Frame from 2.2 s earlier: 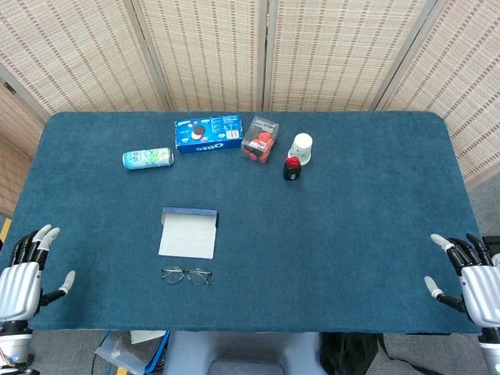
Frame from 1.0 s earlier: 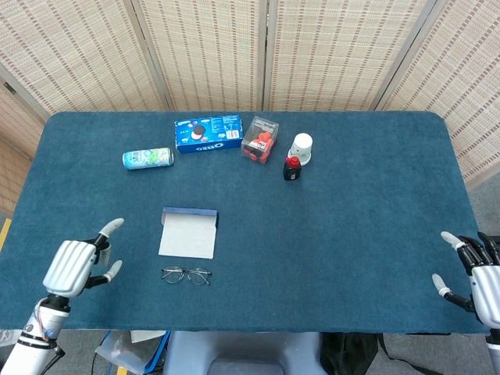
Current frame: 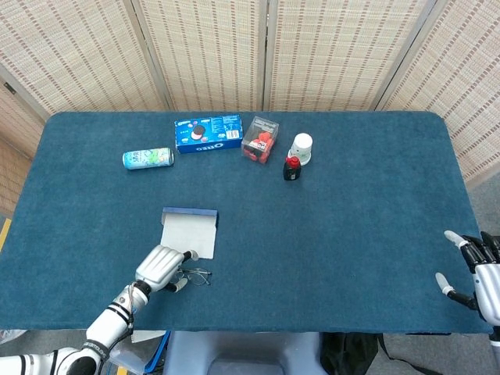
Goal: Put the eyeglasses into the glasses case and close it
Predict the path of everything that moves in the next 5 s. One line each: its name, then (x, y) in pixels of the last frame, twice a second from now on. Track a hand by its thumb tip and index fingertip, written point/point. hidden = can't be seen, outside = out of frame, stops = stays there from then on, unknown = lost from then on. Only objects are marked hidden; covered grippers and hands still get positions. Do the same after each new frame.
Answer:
thin-framed eyeglasses: (187, 276) (187, 276) (184, 284) (185, 284) (184, 284) (184, 281) (188, 260) (189, 242) (187, 230) (185, 226) (184, 225)
left robot hand: (186, 280)/(196, 257) (185, 284)/(194, 263) (180, 288)/(187, 273) (181, 287)/(184, 276) (183, 283)/(184, 277) (183, 279)/(184, 275) (186, 261)/(187, 257) (186, 244)/(188, 239) (185, 231)/(186, 226) (183, 226)/(185, 222) (181, 225)/(183, 219)
right robot hand: (438, 274)/(446, 233) (439, 275)/(448, 234) (440, 276)/(448, 234) (441, 277)/(450, 235) (442, 277)/(452, 235) (444, 277)/(453, 236) (446, 278)/(456, 237) (448, 278)/(458, 237) (448, 279)/(459, 237) stops

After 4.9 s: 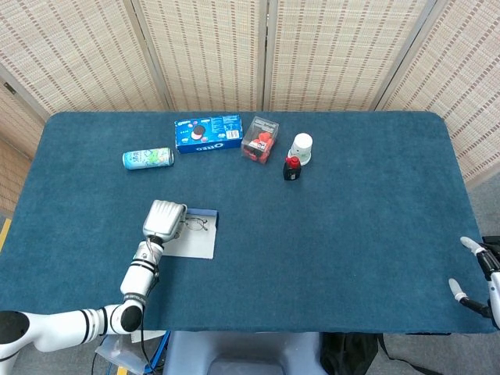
left robot hand: (181, 223)/(183, 220) (179, 230)/(183, 209) (173, 233)/(180, 199) (165, 231)/(173, 198) (166, 224)/(173, 192) (174, 223)/(180, 191) (185, 225)/(193, 194) (186, 222)/(192, 191) (186, 220)/(190, 187) (180, 228)/(186, 189) (169, 241)/(177, 200)

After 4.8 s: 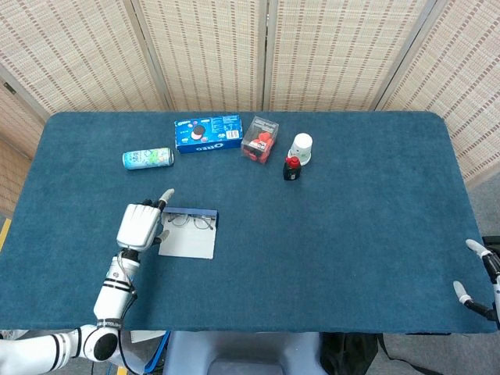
thin-framed eyeglasses: (191, 221) (191, 221) (191, 221) (191, 221) (191, 221) (192, 221) (195, 216) (199, 210) (204, 202) (210, 195) (211, 194)
blue glasses case: (188, 233) (188, 233) (188, 233) (188, 233) (188, 232) (188, 232) (191, 227) (195, 220) (200, 211) (206, 202) (208, 197)
left robot hand: (167, 231)/(173, 191) (171, 256)/(183, 213) (174, 258)/(190, 218) (173, 257)/(191, 218) (172, 257)/(188, 219) (172, 256)/(187, 216) (173, 250)/(186, 209) (177, 241)/(186, 199) (182, 230)/(187, 188) (188, 220)/(190, 189) (192, 211)/(193, 187)

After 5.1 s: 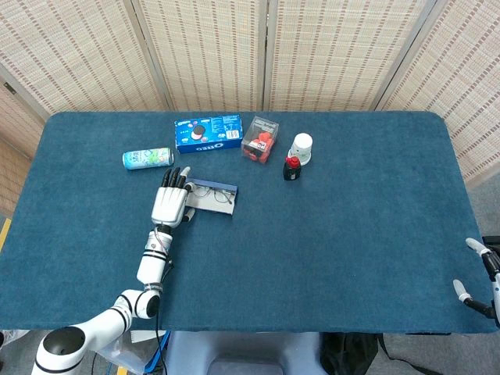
thin-framed eyeglasses: (211, 194) (211, 194) (212, 193) (200, 206) (180, 227) (177, 230) (177, 228) hidden hidden hidden hidden
blue glasses case: (209, 196) (209, 197) (209, 198) (196, 210) (176, 230) (175, 230) (173, 223) (170, 218) stops
left robot hand: (193, 209)/(194, 187) (196, 212)/(195, 193) (195, 214)/(194, 198) (180, 227)/(180, 211) (156, 245)/(158, 229) (155, 239)/(158, 226) (155, 224)/(156, 216) (154, 212)/(157, 200) (155, 206)/(159, 183) (154, 211)/(158, 175) (149, 223)/(156, 187)

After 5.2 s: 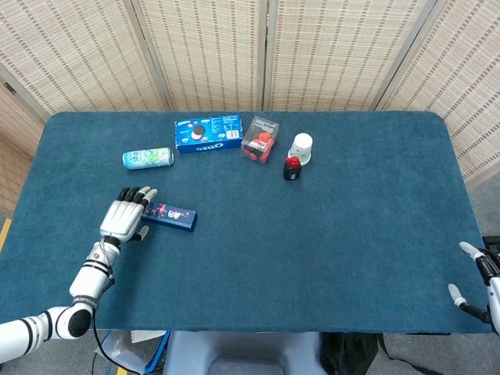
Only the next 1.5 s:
left robot hand: (147, 227)/(155, 191) (157, 225)/(166, 194) (160, 225)/(166, 199) (132, 230)/(128, 186)

